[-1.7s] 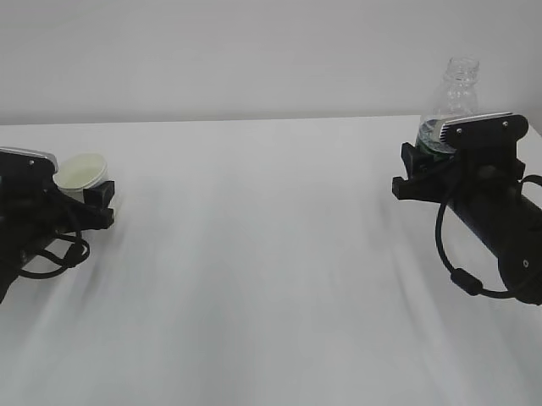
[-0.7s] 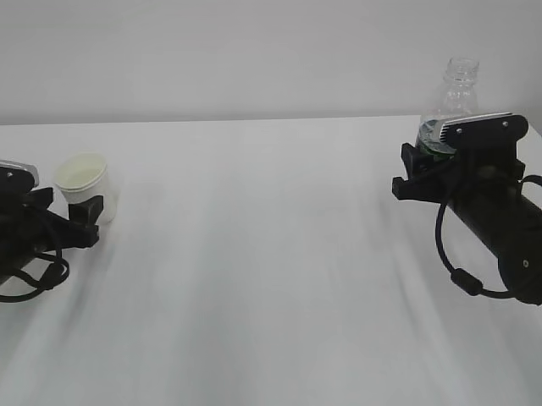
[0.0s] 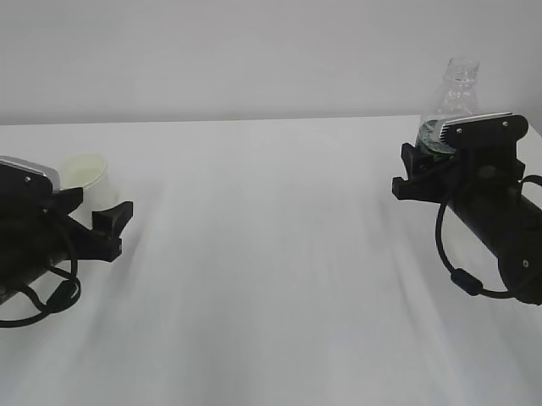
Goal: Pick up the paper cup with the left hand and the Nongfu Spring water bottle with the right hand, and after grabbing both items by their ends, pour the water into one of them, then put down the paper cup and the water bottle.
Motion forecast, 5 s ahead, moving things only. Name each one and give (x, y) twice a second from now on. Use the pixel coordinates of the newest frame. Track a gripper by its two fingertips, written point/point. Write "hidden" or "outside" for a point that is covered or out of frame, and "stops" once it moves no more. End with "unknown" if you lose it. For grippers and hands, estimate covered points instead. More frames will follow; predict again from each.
clear water bottle with green label: (443, 132) (439, 140) (434, 148) (424, 154) (418, 162) (413, 167) (409, 168) stops
robot's left gripper: (90, 198)/(131, 209) (122, 204)/(161, 218) (116, 203)/(156, 215) (112, 202)/(153, 214) (112, 202)/(153, 214) (112, 202)/(153, 214) (112, 202)/(153, 214) (111, 202)/(151, 214) (107, 202)/(148, 213) (102, 199)/(143, 208) (76, 195)/(121, 202)
robot's right gripper: (408, 153)/(443, 146) (407, 157)/(442, 152) (401, 169)/(434, 165) (393, 173)/(425, 169) (388, 183)/(419, 179) (386, 183)/(419, 178) (382, 183)/(421, 177) (380, 184)/(418, 178) (386, 187)/(425, 180) (394, 190)/(436, 183) (402, 186)/(445, 178)

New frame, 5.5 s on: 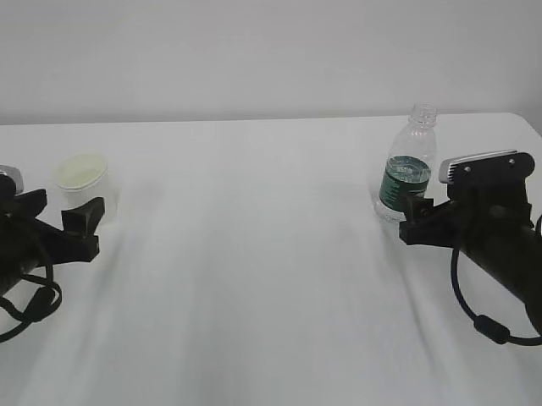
robot's left gripper: (53, 199)/(99, 205) (29, 164)/(79, 167) (3, 158)/(54, 160) outside/(36, 163) outside outside outside outside outside stops
robot's right gripper: (404, 198)/(447, 189) (409, 178)/(454, 169) (417, 175)/(463, 166) (430, 171)/(478, 161) (442, 173)/(492, 163) (450, 169)/(502, 158) (471, 167)/(526, 154) (510, 167)/outside outside outside outside

